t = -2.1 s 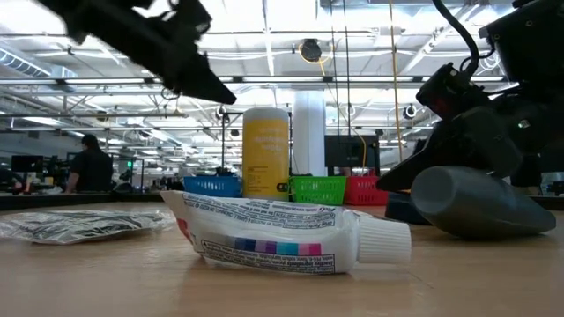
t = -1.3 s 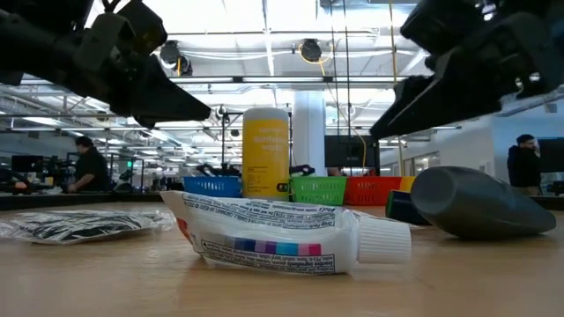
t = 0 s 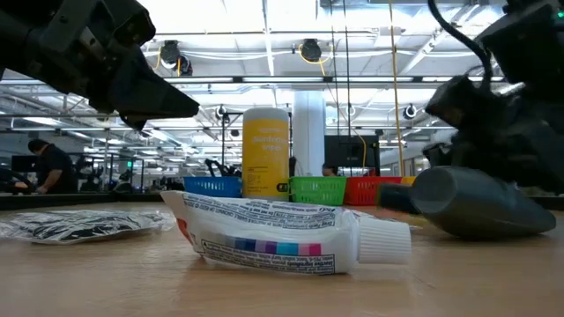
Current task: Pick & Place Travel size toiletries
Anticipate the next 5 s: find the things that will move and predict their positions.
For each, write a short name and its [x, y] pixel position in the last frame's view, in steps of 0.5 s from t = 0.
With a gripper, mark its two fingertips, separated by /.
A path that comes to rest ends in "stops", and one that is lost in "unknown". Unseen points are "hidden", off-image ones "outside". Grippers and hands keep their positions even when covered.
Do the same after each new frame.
small dark bottle with green cap: [411, 200] [384, 98] [406, 174] hidden hidden hidden hidden hidden hidden hidden hidden
round black mirror in plastic wrap: [84, 226] [84, 226] [84, 226] [84, 226] [84, 226] [84, 226] [84, 226] [89, 224] [95, 222] [141, 144] [198, 82]
robot's left gripper: [201, 111]/[201, 109] [201, 111]/[201, 110] [201, 111]/[200, 110] [201, 111]/[201, 109] [200, 110]/[200, 109] [169, 54]/[166, 53] [110, 112]/[93, 109] [123, 176]/[50, 190] [99, 240]/[36, 264] [129, 106]/[127, 105] [203, 49]/[202, 47]
robot's right gripper: [413, 205]/[407, 203] [382, 100]/[385, 100] [408, 170]/[411, 170] [416, 183]/[426, 181] [369, 142]/[378, 142] [387, 144]/[378, 144] [396, 120]/[373, 132] [390, 140]/[361, 153] [386, 143]/[360, 154] [323, 119]/[304, 123] [250, 62]/[242, 59]

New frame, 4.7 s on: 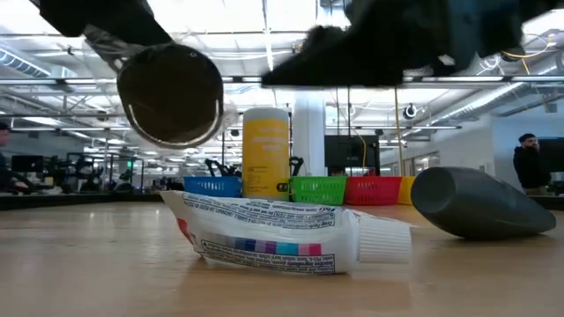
round black mirror in plastic wrap: [170, 93] [217, 75] [242, 76] [274, 88] [274, 85] [257, 81] [222, 88] [213, 141] [214, 175] hidden hidden
robot's left gripper: [173, 53]/[172, 51] [223, 30]/[222, 26] outside [221, 61]/[221, 49] [267, 65]/[278, 56] [274, 59]/[275, 58] [220, 66]/[221, 66] [219, 125]/[220, 124] [216, 169]/[218, 168] [209, 155]/[220, 150] [212, 172]/[213, 172]
robot's right gripper: [276, 82]/[263, 85] [241, 73]/[236, 70] [246, 123]/[246, 123] [268, 121]/[268, 123] [268, 119]/[268, 120] [268, 120]/[269, 124] [321, 115]/[321, 120] [356, 75]/[354, 84] stops

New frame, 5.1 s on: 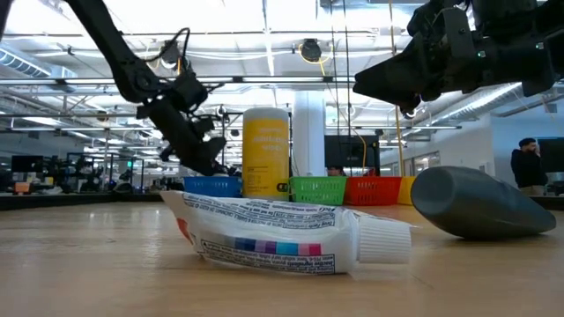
dark gray bottle: [479, 203] [479, 203] [479, 203] [479, 203] [441, 171] [400, 137] [379, 134] [375, 160] [372, 182] hidden hidden
robot's left gripper: [212, 175]/[213, 175] [216, 169]/[217, 169] [226, 128]/[227, 127] [208, 133]/[207, 131] [220, 163]/[220, 163] [222, 164]/[222, 163] [222, 164]/[222, 164] [222, 164]/[223, 163] [222, 164]/[223, 163] [222, 164]/[223, 163] [220, 157]/[220, 156]
robot's right gripper: [355, 79]/[353, 87] [355, 79]/[353, 88] [370, 99]/[362, 108] outside/[472, 147] [532, 202]/[446, 197] [435, 213]/[409, 210] [347, 97]/[359, 101] [361, 163]/[375, 165] [365, 181]/[381, 182] [356, 165]/[375, 166] [331, 135]/[344, 141]

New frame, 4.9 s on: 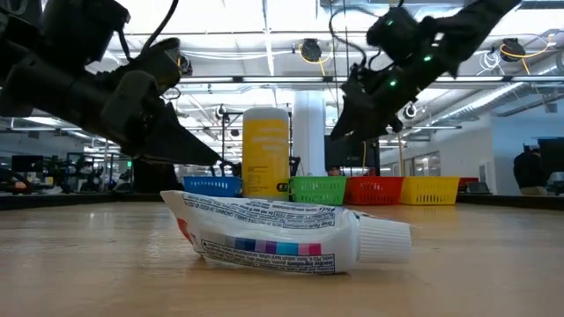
round black mirror in plastic wrap: [345, 221] [345, 221] [345, 221] [342, 194] [334, 180] [322, 158] [321, 157] [318, 157] [304, 156] [237, 124] [211, 140]
robot's left gripper: [220, 162]/[221, 161] [240, 93]/[240, 90] [284, 138]/[286, 136] [319, 226]/[321, 225] [297, 220]/[299, 220] [275, 88]/[276, 89] [309, 133]/[315, 128] [304, 123]/[312, 117] [305, 127]/[307, 126] [223, 93]/[223, 93] [211, 126]/[211, 126]
robot's right gripper: [334, 136]/[348, 141] [409, 190]/[377, 184] [396, 231]/[354, 196] [354, 212]/[341, 180] [347, 190]/[342, 184] [321, 153]/[320, 154] [319, 152]/[318, 153] [314, 149]/[315, 150] [314, 143]/[314, 145] [336, 164]/[330, 168] [334, 162]/[329, 166]

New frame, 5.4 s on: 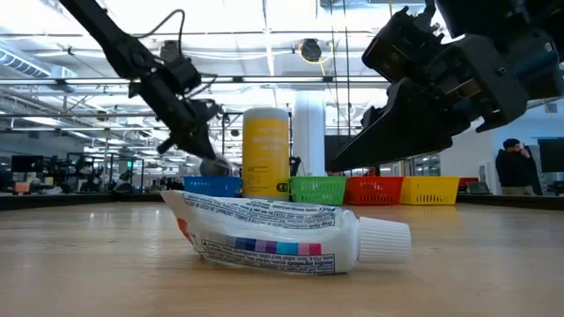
small flat white toiletry: hidden hidden hidden hidden hidden hidden hidden hidden hidden [324, 210] [306, 79]
robot's left gripper: [212, 160]/[214, 158] [203, 157]/[215, 150] [211, 167]/[213, 167] [210, 155]/[212, 154] [216, 133]/[216, 132] [207, 139]/[207, 138] [207, 157]/[208, 157] stops
robot's right gripper: [339, 163]/[333, 167] [338, 164]/[333, 167] [338, 163]/[332, 167] [338, 164]/[332, 167] [366, 157]/[352, 157] [286, 123]/[294, 144] [230, 236]/[262, 231] [290, 220]/[302, 205] [326, 239]/[338, 228] [317, 218]/[319, 215] [300, 84]/[303, 85]

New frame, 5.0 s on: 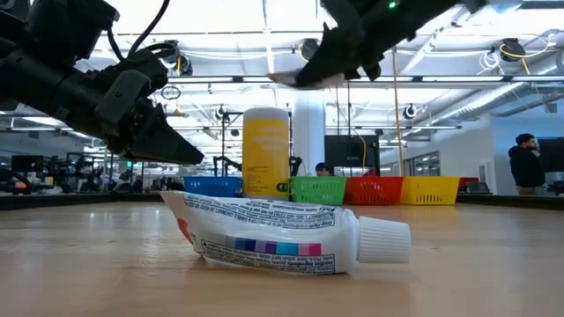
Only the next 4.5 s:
small flat white toiletry: [306, 79] [321, 127] [317, 166] hidden hidden hidden hidden hidden hidden hidden
white toothpaste tube: [284, 235] [284, 235] [284, 235] [284, 235] [284, 235] [284, 235] [298, 229] [312, 194] [323, 171] [334, 152]
robot's left gripper: [205, 161]/[205, 160] [205, 159]/[206, 159] [207, 159]/[207, 159] [208, 138]/[208, 138] [205, 28]/[201, 25] [261, 162]/[196, 150] [260, 236]/[242, 260] [282, 199]/[282, 200] [310, 166]/[310, 166] [317, 158]/[317, 159]
robot's right gripper: [300, 84]/[303, 85] [320, 126]/[323, 127] [315, 173]/[318, 174] [310, 173]/[321, 176] [328, 139]/[328, 141] [394, 133]/[380, 136] [407, 137]/[384, 145] [406, 146]/[363, 149] [365, 153]/[343, 149] [352, 150]/[347, 149]

